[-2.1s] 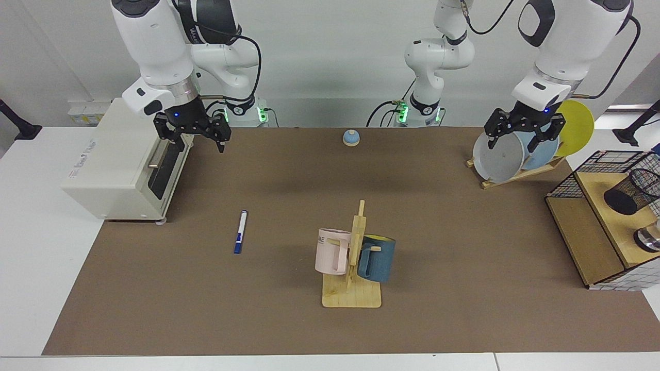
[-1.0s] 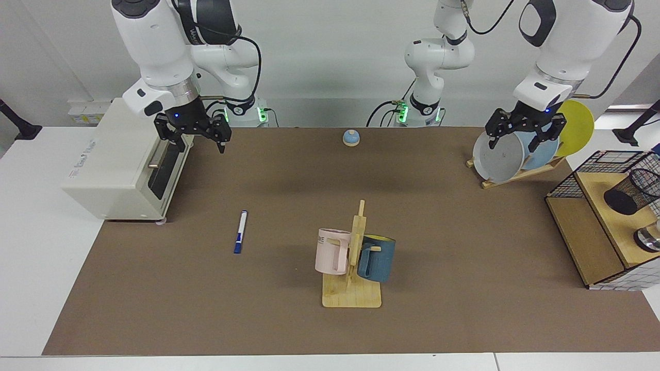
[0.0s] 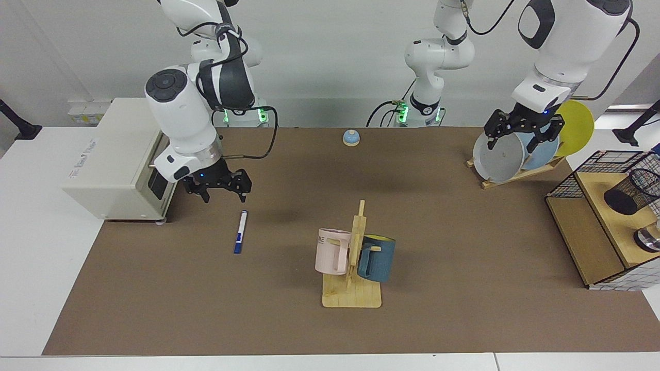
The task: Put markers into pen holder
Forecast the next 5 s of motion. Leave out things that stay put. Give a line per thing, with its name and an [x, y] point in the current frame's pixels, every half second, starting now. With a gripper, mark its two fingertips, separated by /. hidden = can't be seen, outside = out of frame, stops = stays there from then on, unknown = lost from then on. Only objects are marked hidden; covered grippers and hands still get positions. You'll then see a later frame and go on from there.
blue and white marker: [240, 232] [240, 232] [240, 232] [241, 232] [241, 232] [247, 223] [268, 189] [297, 168] [329, 156] [349, 149] [358, 147]
robot's left gripper: [491, 148]/[528, 150] [490, 148]/[527, 151] [490, 148]/[527, 151] [490, 148]/[527, 151] [490, 148]/[527, 151] [490, 148]/[526, 151] [488, 145]/[526, 152] [484, 140]/[518, 158] [461, 128]/[487, 153] [425, 122]/[447, 148] [377, 120]/[398, 144]
robot's right gripper: [209, 200]/[243, 200] [225, 228]/[256, 227] [228, 243]/[256, 243] [228, 248]/[252, 248] [237, 249]/[242, 250] [244, 240]/[250, 240] [260, 205]/[266, 206] [288, 186]/[293, 187] [317, 170]/[321, 173] [333, 162]/[337, 166] [339, 159]/[343, 163]

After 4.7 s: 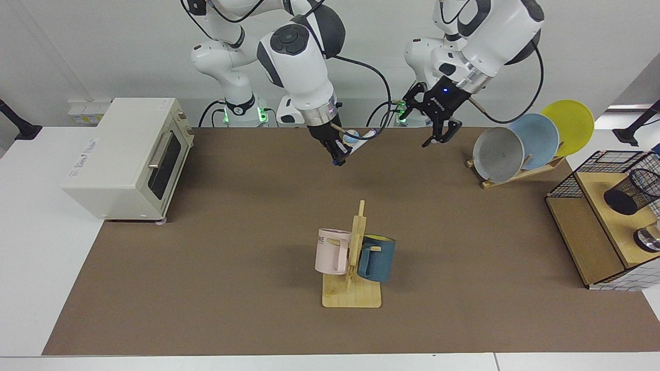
blue and white marker: [356, 147] [360, 147] [362, 147] [362, 147] [365, 150] [374, 154] [389, 158] [422, 160] [472, 159] [535, 159] [594, 161]
robot's left gripper: [400, 121]/[422, 146] [366, 122]/[388, 144] [361, 127]/[380, 145] [367, 138]/[372, 142] [371, 140]/[375, 144] [380, 144]/[385, 148] [393, 148]/[398, 152] [428, 150]/[433, 153] [479, 147]/[484, 150] [547, 143]/[552, 146] [611, 143]/[616, 147]
robot's right gripper: [338, 160]/[342, 163] [340, 160]/[343, 164] [343, 159]/[346, 163] [343, 158]/[346, 162] [338, 148]/[355, 163] [273, 158]/[300, 169] [210, 160]/[245, 164] [201, 157]/[237, 158] [186, 141]/[223, 142] [181, 143]/[218, 144] [179, 143]/[215, 145]

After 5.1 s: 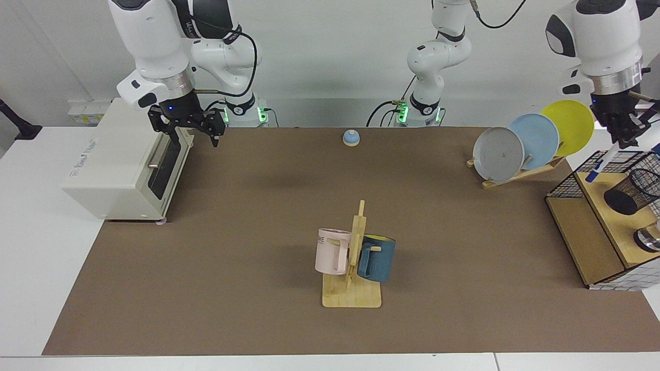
blue and white marker: [604, 162] [646, 163] [658, 163] [658, 167] [646, 183] [642, 191] stops
robot's left gripper: [622, 143]/[628, 146] outside outside outside outside outside [585, 151]/[619, 170] [513, 158]/[555, 167] [480, 159]/[517, 159] [478, 153]/[515, 152] [481, 151]/[517, 151]

